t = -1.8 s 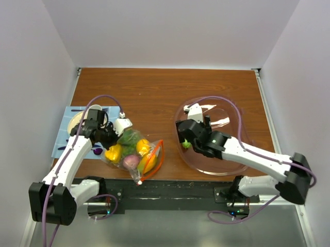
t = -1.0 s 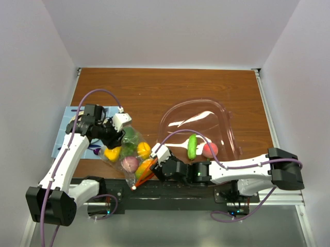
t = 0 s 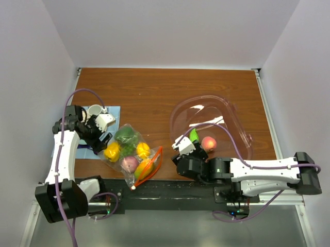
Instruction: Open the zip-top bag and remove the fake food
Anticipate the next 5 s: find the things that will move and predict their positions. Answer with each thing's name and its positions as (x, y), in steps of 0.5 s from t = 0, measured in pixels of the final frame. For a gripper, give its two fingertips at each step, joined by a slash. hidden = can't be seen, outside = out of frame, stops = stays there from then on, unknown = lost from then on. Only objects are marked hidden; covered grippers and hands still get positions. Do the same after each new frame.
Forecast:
clear zip-top bag with orange zipper: (130, 155) (129, 155) (128, 154) (128, 154) (129, 153) (129, 153) (128, 154) (128, 154) (128, 154) (127, 150) (127, 147)
orange-green mango: (144, 169) (144, 169) (142, 170) (141, 169) (136, 168) (130, 168) (125, 170) hidden hidden (140, 164) (171, 138)
purple onion: (130, 164) (130, 164) (130, 164) (130, 163) (125, 162) (119, 161) (116, 161) (117, 161) (117, 161) (119, 158) (121, 155)
yellow lemon: (143, 150) (143, 150) (143, 150) (144, 150) (143, 149) (142, 150) (141, 153) (140, 155) (140, 156) (139, 151) (137, 146)
green grapes: (128, 147) (128, 147) (128, 147) (129, 147) (130, 146) (130, 146) (130, 147) (130, 148) (130, 148) (130, 143) (129, 140)
yellow bell pepper: (112, 151) (112, 151) (112, 151) (113, 151) (114, 149) (115, 148) (115, 147) (115, 147) (115, 147) (114, 145) (111, 143)
dark green round vegetable: (125, 135) (125, 135) (125, 135) (126, 135) (128, 134) (130, 134) (131, 136) (131, 136) (131, 136) (127, 132) (123, 128)
robot's left gripper: (97, 135)/(107, 147) (104, 138)/(112, 150) (111, 142)/(113, 146) (113, 142)/(115, 144) (115, 140)/(117, 143) (118, 142)/(120, 145) (118, 142)/(120, 145) (119, 143)/(120, 145) (119, 143)/(120, 144) (114, 138)/(114, 138) (111, 135)/(111, 135)
robot's right gripper: (181, 159)/(193, 149) (155, 170)/(169, 155) (151, 174)/(162, 158) (145, 176)/(155, 159) (139, 178)/(149, 162) (134, 175)/(144, 159) (125, 177)/(133, 160) (123, 181)/(131, 163) (126, 178)/(130, 168) (138, 173)/(143, 163) (172, 141)/(182, 136)

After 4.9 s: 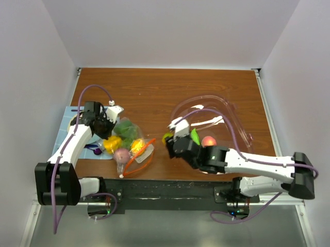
clear zip-top bag with orange zipper: (127, 147) (125, 145) (124, 148) (122, 149) (124, 147) (128, 147) (133, 148) stops
orange-green mango: (171, 138) hidden (214, 131) (215, 134) stops
purple onion: (121, 155) (118, 154) (121, 157) (122, 157) (125, 157) (130, 157) (137, 157) stops
yellow lemon: (138, 147) (134, 144) (134, 145) (134, 145) hidden hidden (143, 140) (142, 137) stops
green grapes: (129, 140) (124, 138) (123, 140) (122, 141) (124, 141) (128, 141) (133, 142) stops
yellow bell pepper: (112, 144) (108, 139) (106, 146) (107, 147) (109, 149) (114, 151) (121, 155) (123, 156) stops
robot's left gripper: (110, 135)/(110, 135) (110, 130)/(110, 130) (106, 137)/(106, 137) (107, 140)/(107, 140) (108, 142)/(108, 142) (117, 142)/(117, 142) (122, 148)/(122, 148) stops
robot's right gripper: (167, 145)/(178, 139) (187, 130)/(205, 128) (170, 137)/(170, 137) (147, 158)/(148, 157) (129, 159)/(140, 151) (135, 152)/(146, 145) (138, 149)/(151, 143) (137, 144)/(148, 139) (143, 143)/(145, 142) (152, 150)/(154, 149) (144, 161)/(152, 154)

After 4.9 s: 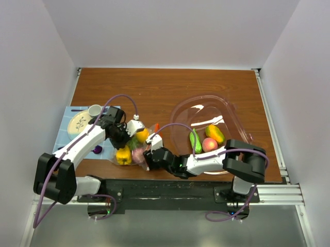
clear zip-top bag with orange zipper: (136, 148) (134, 148) (132, 149) (132, 149) (134, 150) (142, 149) (145, 148) (144, 148) (142, 147) (140, 147) (137, 145)
purple onion: (139, 155) (137, 156) (136, 157) hidden (154, 148) (183, 129) hidden (198, 120) (197, 122) stops
yellow lemon: (142, 135) (144, 137) (145, 140) (146, 141) (147, 141) (151, 139) (155, 139) (155, 139) (154, 138) hidden hidden
green grapes: (134, 144) (133, 143) (133, 143) (133, 143) (135, 143) (139, 142) (143, 143) (143, 144) (142, 143) (140, 141) (138, 139)
yellow bell pepper: (124, 156) (122, 155) (120, 153) (119, 153) (121, 152) (126, 150) (130, 149) (130, 149) (129, 149) stops
robot's left gripper: (124, 147)/(124, 147) (124, 146)/(124, 146) (123, 145)/(123, 145) (124, 145)/(124, 145) (125, 144)/(125, 144) (128, 142)/(128, 142) (132, 134)/(132, 134) (128, 138)/(128, 138) (125, 140)/(125, 140) stops
robot's right gripper: (145, 160)/(153, 154) (134, 166)/(143, 157) (129, 165)/(138, 155) (128, 164)/(136, 154) (139, 162)/(147, 152) (173, 137)/(185, 132) (191, 129)/(210, 128) (169, 142)/(169, 142) (162, 159)/(162, 159) (148, 149)/(162, 141) (142, 143)/(156, 136)

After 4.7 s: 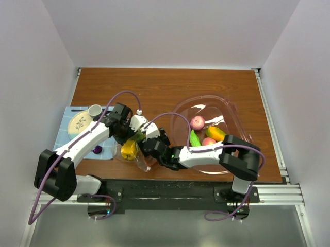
clear plastic tray: (211, 134) (211, 134) (211, 134) (210, 133) (214, 137) (218, 136) stops
orange-green mango: (217, 134) (217, 134) (217, 134) (218, 134) (221, 140) (226, 138) stops
purple onion: (197, 123) (197, 123) (197, 123) (200, 125) (206, 131) (213, 130) stops
yellow bell pepper: (129, 150) (126, 150) (127, 151) (130, 152) (130, 150) (129, 150) (129, 150) (128, 151) (127, 153) (125, 155) (125, 155)
dark green round vegetable: (135, 133) hidden hidden hidden (126, 132) (125, 130) (124, 131) (124, 132) (124, 133) stops
robot's left gripper: (125, 142)/(125, 142) (124, 141)/(124, 141) (125, 144)/(125, 144) (123, 134)/(129, 144) (131, 119)/(138, 129) (134, 115)/(140, 123) (136, 120)/(141, 127) (135, 123)/(140, 130) (136, 127)/(140, 133) (139, 131)/(143, 137) (139, 126)/(143, 133)
robot's right gripper: (144, 144)/(158, 137) (143, 143)/(153, 137) (157, 141)/(157, 140) (162, 148)/(162, 148) (162, 143)/(162, 143) (176, 139)/(176, 139) (158, 139)/(158, 139) (156, 139)/(156, 139) (145, 149)/(158, 141) (142, 149)/(154, 142) (154, 143)/(165, 138)

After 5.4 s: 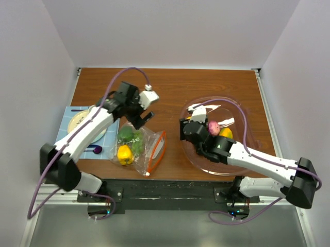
yellow lemon: (190, 123) (193, 135) (195, 139) stops
green grapes: (138, 144) (137, 143) (137, 143) (140, 143) (146, 143) (145, 144) (145, 142) (145, 142) (146, 143) (147, 145) (153, 150)
yellow bell pepper: (125, 155) (125, 155) (125, 155) (126, 155) (128, 154) (131, 155) stops
dark green round vegetable: (126, 134) (126, 134) (126, 134) (130, 135) (138, 133) (137, 134) (134, 134) (135, 133) (137, 133) (138, 134) (141, 134)
robot's left gripper: (132, 110)/(143, 124) (106, 123)/(119, 133) (108, 121)/(119, 130) (109, 124)/(120, 134) (120, 129)/(128, 140) (125, 143)/(127, 145) (124, 140)/(124, 140) (124, 135)/(126, 137) (128, 134)/(130, 137) (132, 137)/(133, 139) (128, 140)/(129, 140)
robot's right gripper: (182, 127)/(195, 125) (175, 129)/(193, 124) (161, 150)/(161, 150) (150, 159)/(154, 156) (138, 157)/(151, 148) (145, 154)/(148, 151) (155, 149)/(155, 149) (158, 155)/(160, 153) (141, 152)/(152, 146) (144, 147)/(145, 147) (153, 148)/(153, 148)

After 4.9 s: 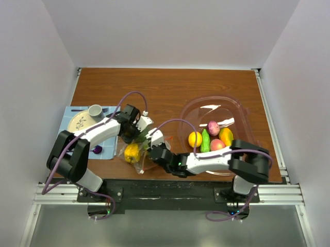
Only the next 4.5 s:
clear zip-top bag with orange zipper: (142, 148) (153, 152) (157, 154) (157, 155) (156, 155) (155, 154) (149, 149) (145, 146) (145, 146) (145, 149)
green grapes: (148, 146) (170, 147) (178, 147) (178, 147) (177, 147) (176, 147) (176, 146) (189, 135) hidden (207, 128)
yellow bell pepper: (132, 153) (143, 159) (149, 163) (149, 163) (148, 163) (148, 162) (139, 152) (133, 147) (133, 146) (132, 149)
dark green round vegetable: (140, 135) (149, 141) (152, 145) (151, 145) (150, 145) (150, 144) (146, 136) (142, 131) (142, 130) (140, 133)
robot's left gripper: (129, 140)/(130, 141) (124, 138)/(124, 138) (126, 131)/(131, 136) (126, 152)/(131, 162) (132, 150)/(134, 163) (137, 153)/(138, 162) (132, 146)/(132, 146) (123, 139)/(123, 139) (124, 136)/(124, 136) (121, 145)/(121, 145)
robot's right gripper: (151, 148)/(151, 148) (172, 146)/(172, 146) (184, 145)/(184, 145) (181, 145)/(181, 145) (180, 145)/(180, 145) (180, 145)/(180, 145) (179, 145)/(179, 145) (191, 136)/(191, 136) (197, 130)/(208, 129) (177, 135)/(178, 135)

